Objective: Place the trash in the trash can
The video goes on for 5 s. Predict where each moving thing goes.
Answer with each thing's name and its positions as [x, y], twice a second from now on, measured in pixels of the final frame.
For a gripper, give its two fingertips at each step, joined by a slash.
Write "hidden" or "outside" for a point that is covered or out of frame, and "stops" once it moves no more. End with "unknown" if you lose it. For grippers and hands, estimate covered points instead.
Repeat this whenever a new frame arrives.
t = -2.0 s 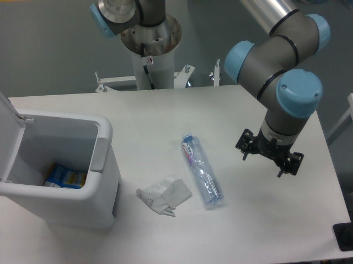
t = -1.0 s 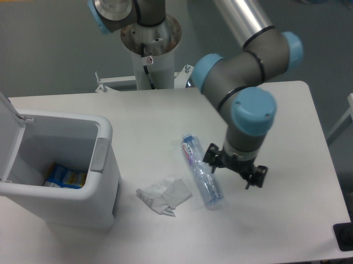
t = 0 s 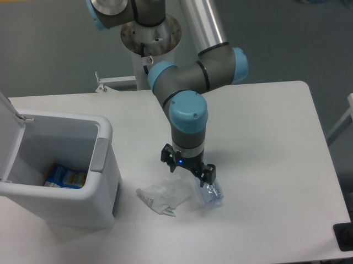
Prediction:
crumpled white wrapper: [164, 196] [164, 196] [164, 196] [162, 200] [161, 205] [159, 210] [163, 221] [161, 217] [121, 194] [82, 173] [68, 170]
gripper: [201, 183]/[174, 170] [192, 184]/[167, 170] [193, 186]/[168, 173] [186, 185]/[176, 179] [183, 188]/[181, 187] [181, 192]/[181, 192] [185, 202]/[185, 202] [188, 195]/[188, 195] [147, 171]/[147, 171] [92, 139]/[92, 139] [107, 142]/[78, 127]

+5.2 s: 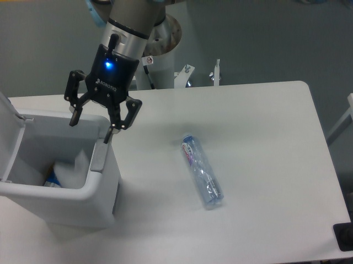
crumpled white wrapper: [71, 173] [70, 180] stops
gripper: [112, 141]/[75, 122] [124, 139]/[83, 120] [194, 169]/[152, 158] [236, 181]/[200, 178] [241, 192]/[208, 193] [242, 195]/[211, 199] [243, 192]/[212, 196] [232, 194]/[203, 199] [231, 192]/[202, 198] [225, 194]/[204, 198] [223, 194]/[205, 198]

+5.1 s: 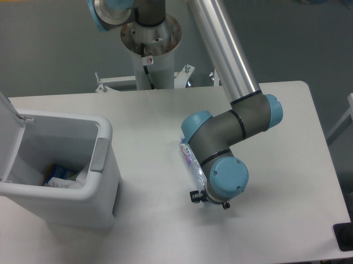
clear plastic bottle: [200, 172] [199, 174] [193, 178] [183, 180] [159, 171] [120, 153] [70, 155] [47, 158] [57, 160] [69, 161] [83, 159]
gripper: [223, 194]/[205, 198] [223, 196]/[206, 199] [229, 204]/[210, 207] [214, 198]/[192, 196] [193, 188]/[166, 181] [152, 159]/[122, 145] [86, 167]/[56, 150] [50, 175]/[23, 156] [47, 173]/[22, 155] [60, 174]/[18, 141] [105, 171]/[58, 140]

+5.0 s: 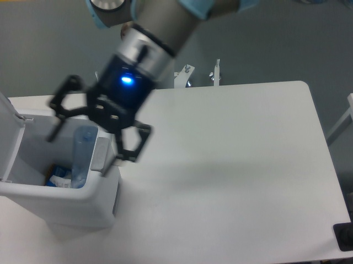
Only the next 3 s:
gripper: [105, 171]/[58, 140] [210, 190]/[170, 176] [247, 182]/[209, 171] [254, 167]/[220, 156] [268, 154]/[236, 143] [273, 151]/[243, 139] [274, 151]/[244, 138]

